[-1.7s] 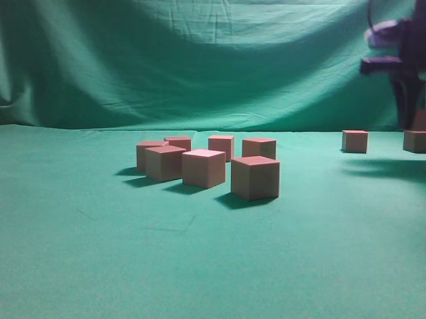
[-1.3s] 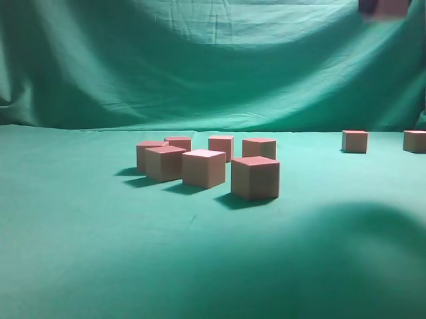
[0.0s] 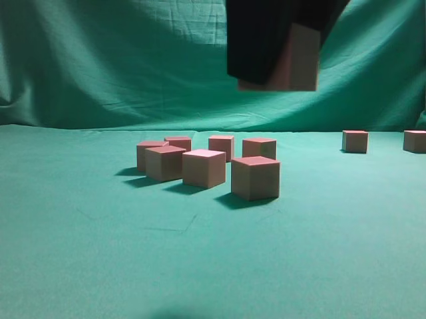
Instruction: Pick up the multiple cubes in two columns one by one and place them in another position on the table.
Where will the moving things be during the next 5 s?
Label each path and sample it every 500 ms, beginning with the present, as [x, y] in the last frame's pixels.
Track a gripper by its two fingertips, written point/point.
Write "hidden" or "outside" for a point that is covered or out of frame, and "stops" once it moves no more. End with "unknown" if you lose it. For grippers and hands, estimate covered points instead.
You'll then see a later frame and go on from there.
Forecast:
pink cube: [278, 58] [272, 114] [266, 169] [260, 179] [255, 185] [255, 187] [253, 193] stops
black robot gripper: [252, 82]/[303, 54] [248, 136]/[291, 110] [245, 190]/[280, 166] [238, 198]/[274, 174] [232, 205]/[270, 179] [232, 205]/[270, 179] [232, 206]/[270, 179] [229, 207]/[278, 174] [249, 169]/[296, 143] [302, 48]/[352, 36] [369, 35]/[416, 26]

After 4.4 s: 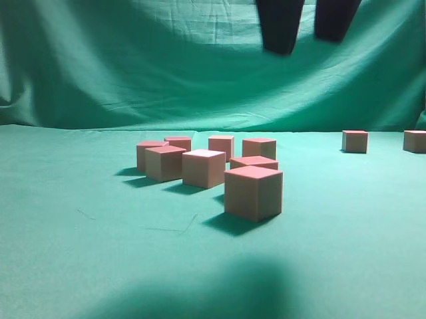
pink cube: [355, 142] [355, 142] [355, 142] [355, 142] [355, 140] [355, 127] hidden hidden hidden hidden [158, 163]
black robot gripper: [280, 54]/[329, 41] [361, 31]/[409, 22] [359, 65]/[403, 57] [345, 106]/[386, 100] [333, 142]/[369, 138] [340, 129]/[366, 125] outside outside outside outside [133, 172]/[168, 154]

